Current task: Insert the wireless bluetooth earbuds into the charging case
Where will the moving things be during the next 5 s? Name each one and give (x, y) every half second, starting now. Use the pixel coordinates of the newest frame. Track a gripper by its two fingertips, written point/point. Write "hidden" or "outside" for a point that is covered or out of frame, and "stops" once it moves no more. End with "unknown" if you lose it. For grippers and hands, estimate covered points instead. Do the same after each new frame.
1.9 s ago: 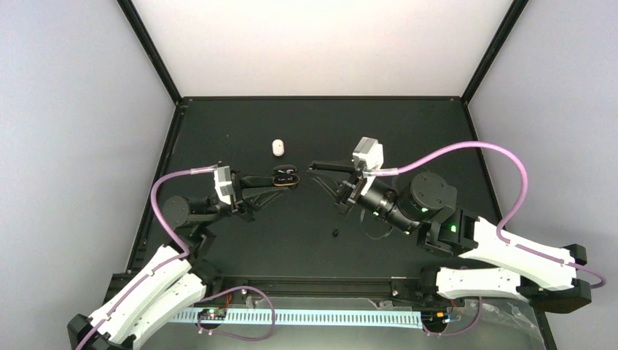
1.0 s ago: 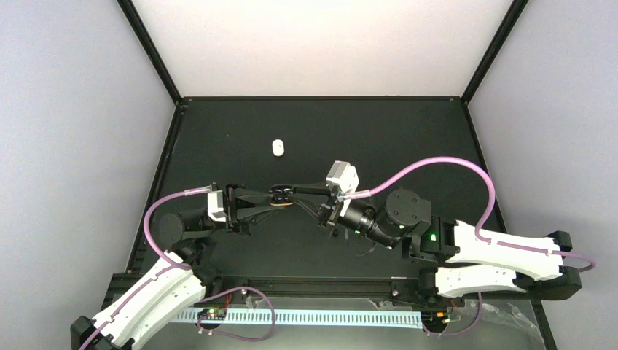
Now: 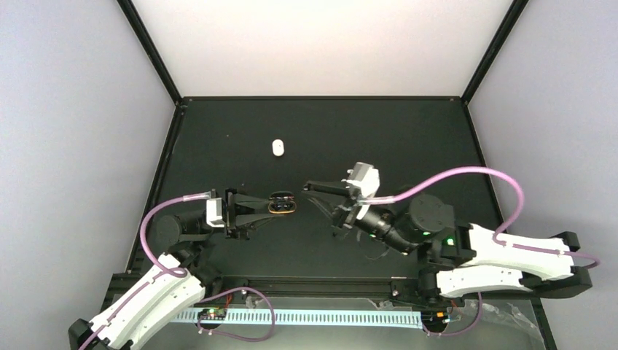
black charging case: (282, 202) (281, 207) (282, 209) (278, 200) (281, 187) (285, 190) (284, 195) (283, 198) (283, 194) (283, 194) (285, 201)
black earbud: (304, 188) (324, 181) (330, 177) (317, 179) (294, 192) (289, 203) (288, 200) (287, 197) (288, 200) (286, 199) (293, 191)
left gripper: (282, 205)/(285, 215) (281, 206)/(284, 218) (282, 204)/(284, 218) (279, 196)/(282, 207) (280, 187)/(283, 196) (284, 191)/(287, 199) (283, 196)/(286, 205) (283, 198)/(286, 207) (282, 195)/(285, 204) (282, 195)/(285, 204) (284, 199)/(287, 209)
right gripper: (306, 185)/(303, 191) (327, 177)/(323, 184) (333, 173)/(329, 181) (320, 175)/(316, 182) (296, 189)/(294, 196) (290, 201)/(289, 207) (289, 197)/(288, 203) (288, 194)/(287, 200) (289, 198)/(288, 204) (287, 197)/(286, 203) (294, 189)/(293, 194)

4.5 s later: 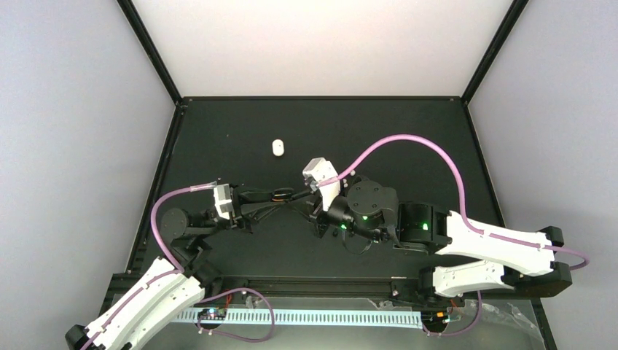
black earbud: (286, 199) (293, 192) (298, 192) (294, 197) (291, 201) (291, 201) (294, 198) (296, 193) (300, 189) (303, 186) (296, 185)
right gripper: (287, 197)/(286, 203) (293, 189)/(293, 194) (299, 189)/(298, 195) (295, 194)/(294, 200) (292, 198)/(291, 204) (292, 198)/(291, 204) (295, 195)/(294, 201) (297, 191)/(296, 196) (301, 186)/(300, 192) (305, 183)/(303, 190) (298, 181)/(296, 189)

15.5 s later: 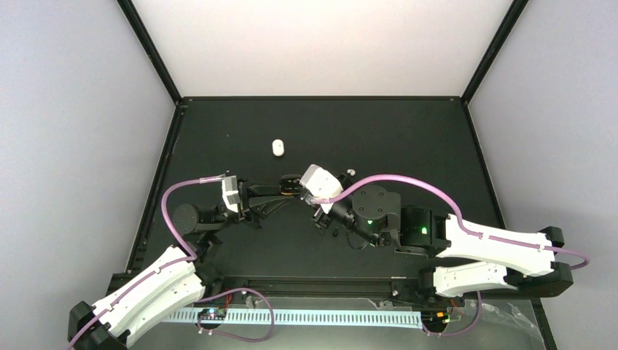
black charging case: (293, 185) (293, 185) (290, 195) (284, 214) (281, 219) stops
black earbud: (295, 182) (312, 209) (323, 226) stops
left gripper: (293, 189)/(295, 198) (294, 190)/(296, 198) (291, 199)/(293, 207) (284, 216)/(285, 225) (281, 220)/(282, 230) stops
right gripper: (296, 178)/(295, 185) (324, 165)/(309, 182) (341, 164)/(319, 188) (342, 182)/(325, 203) (343, 210)/(338, 228) (343, 224)/(345, 240) (342, 223)/(344, 239) (337, 218)/(338, 231) (335, 219)/(339, 230) stops

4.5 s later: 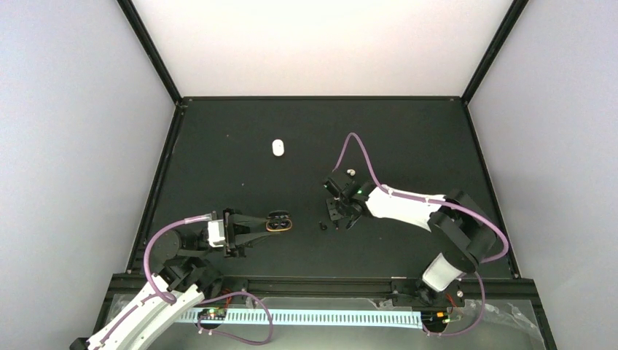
black earbud: (337, 227) (337, 228) (338, 228) (338, 228) (338, 228) (338, 228) (338, 228) (338, 228) (338, 228) (341, 228) (344, 179)
right gripper: (333, 220)/(340, 229) (332, 222)/(340, 230) (332, 224)/(341, 231) (331, 225)/(341, 231) (332, 225)/(341, 232) (333, 225)/(342, 232) (334, 225)/(341, 231) (335, 225)/(340, 231) (335, 225)/(340, 230) (339, 226)/(344, 233) (345, 174)/(344, 181)

